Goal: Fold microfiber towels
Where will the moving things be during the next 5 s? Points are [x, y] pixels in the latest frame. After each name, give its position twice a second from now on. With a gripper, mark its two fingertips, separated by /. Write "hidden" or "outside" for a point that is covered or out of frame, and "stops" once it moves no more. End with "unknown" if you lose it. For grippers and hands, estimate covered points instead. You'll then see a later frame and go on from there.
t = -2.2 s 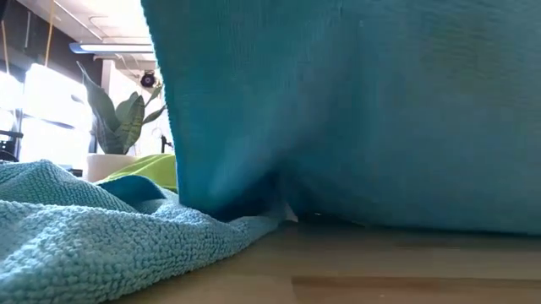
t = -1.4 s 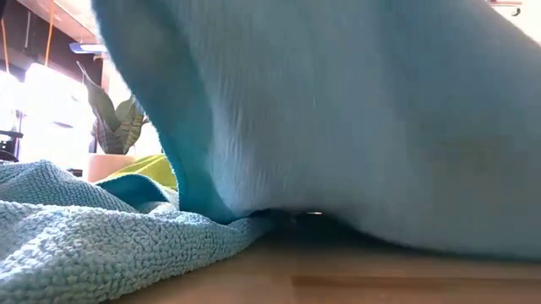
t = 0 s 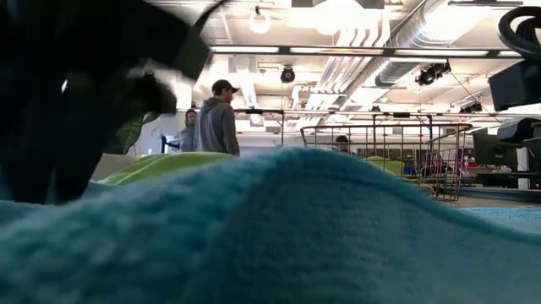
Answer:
blue microfiber towel: [313, 234] [323, 236] [325, 236] [325, 236] [323, 234] [311, 222] [304, 219] [300, 218] stops
blue microfiber towel: [76, 224] [61, 203] stops
robot's left gripper: [57, 208]/[28, 214] outside [116, 106]/[105, 110] [274, 133]/[273, 134] [242, 220]/[239, 224] [225, 216]/[223, 222] [223, 142]/[220, 141] [173, 145]/[159, 139] [157, 180]/[127, 175] [146, 208]/[124, 207] [119, 210]/[117, 209]
robot's right gripper: outside outside [517, 208]/[501, 203] [456, 197]/[451, 192] outside [456, 193]/[449, 186] [471, 167]/[462, 168] outside outside outside outside

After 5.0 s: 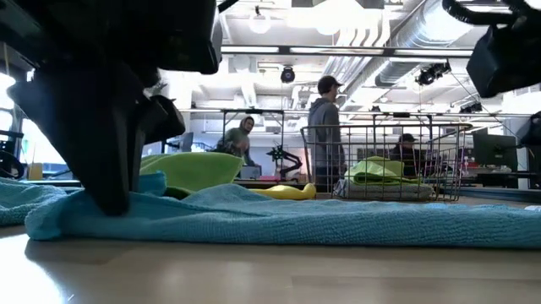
blue microfiber towel: [298, 220] [288, 218] [279, 216] [272, 213] [266, 213] [262, 218] [274, 227] [292, 238] [291, 241] stops
robot's left gripper: [119, 210]/[117, 209] [79, 171]/[78, 171] [101, 167]/[100, 167] [106, 167]/[105, 167] [100, 165]/[99, 164] [98, 175]/[97, 175] [38, 119]/[25, 114] [152, 129]/[110, 114] [192, 256]/[173, 265] [171, 265]/[151, 275] [178, 264]/[160, 273]
robot's right gripper: outside [460, 139]/[435, 153] [339, 166]/[324, 187] [280, 183]/[261, 199] [287, 202]/[269, 208] outside/[466, 296] outside/[486, 255] [529, 259]/[447, 261] [478, 263]/[420, 260] outside outside

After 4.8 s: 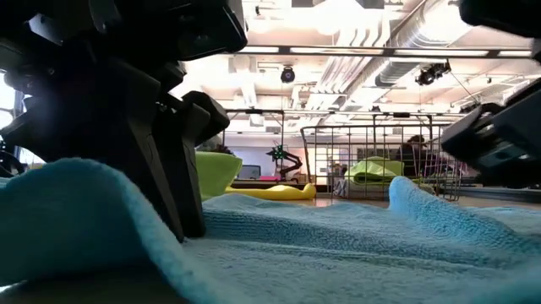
robot's left gripper: [176, 264]/[157, 274] [172, 267]/[153, 277] [179, 264]/[162, 273] [185, 263]/[169, 271] [182, 264]/[165, 272] [181, 264]/[165, 272] [173, 267]/[154, 276] [171, 268]/[152, 277] [171, 268]/[152, 277] [171, 268]/[154, 276] [177, 267]/[161, 274]

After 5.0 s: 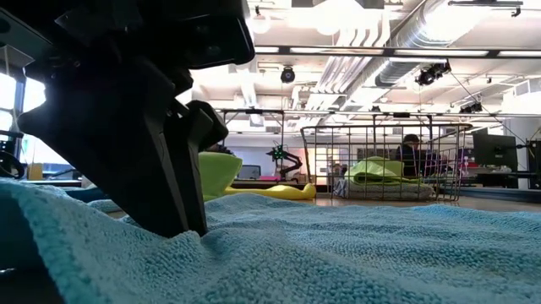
blue microfiber towel: [296, 247] [303, 245] [336, 228] [330, 226] [330, 226] [330, 226] [328, 227] [325, 229] [325, 229] [325, 229] [335, 230]
robot's left gripper: [177, 267]/[161, 274] [197, 259]/[183, 267] [223, 246]/[216, 251] [229, 184]/[225, 184] [220, 196]/[218, 199] [218, 219]/[216, 223] [211, 221]/[209, 225] [217, 220]/[217, 224] [218, 219]/[217, 223] [219, 219]/[219, 223] [222, 218]/[222, 221]
robot's right gripper: outside outside outside outside/[536, 180] outside outside outside outside outside outside outside

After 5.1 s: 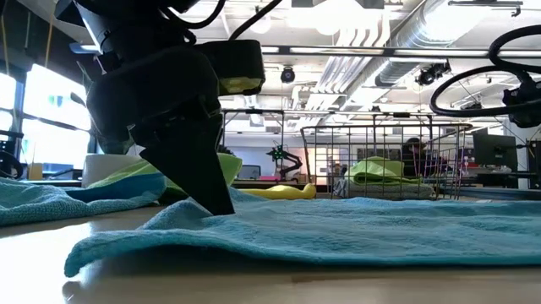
blue microfiber towel: [336, 230] [380, 231] [391, 228] [393, 222] [390, 221] [386, 220] stops
robot's left gripper: [226, 217]/[226, 220] [240, 203]/[240, 206] [249, 173]/[247, 174] [204, 170]/[196, 170] [165, 170]/[151, 171] [140, 166]/[121, 166] [144, 164]/[126, 164] [248, 100]/[239, 99] [358, 121]/[358, 120] [189, 168]/[165, 170] [133, 169]/[95, 169]
robot's right gripper: outside outside outside [391, 150]/[391, 150] [335, 125]/[335, 125] [286, 138]/[286, 138] [273, 148]/[280, 156] [433, 111]/[410, 127] [439, 124]/[428, 130] [391, 168]/[394, 178] [397, 168]/[403, 180]

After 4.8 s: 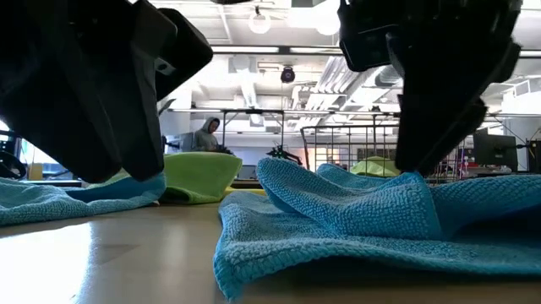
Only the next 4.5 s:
blue microfiber towel: [385, 222] [385, 222] [366, 202] [367, 216] [372, 228] [372, 228] [372, 228] [368, 229] [361, 230] [356, 229]
robot's left gripper: [146, 169]/[112, 169] [93, 169]/[41, 168] outside outside [89, 135]/[41, 131] [356, 86]/[364, 84] [363, 130]/[378, 133] [365, 165]/[381, 177] [347, 195]/[363, 205] [336, 199]/[348, 207]
robot's right gripper: [402, 171]/[407, 183] [399, 171]/[401, 175] [337, 103]/[337, 103] [297, 61]/[299, 66] outside/[356, 27] [491, 139]/[473, 136] [464, 199]/[448, 191] [421, 215]/[416, 212] [416, 210]/[411, 210] [416, 210]/[411, 210]

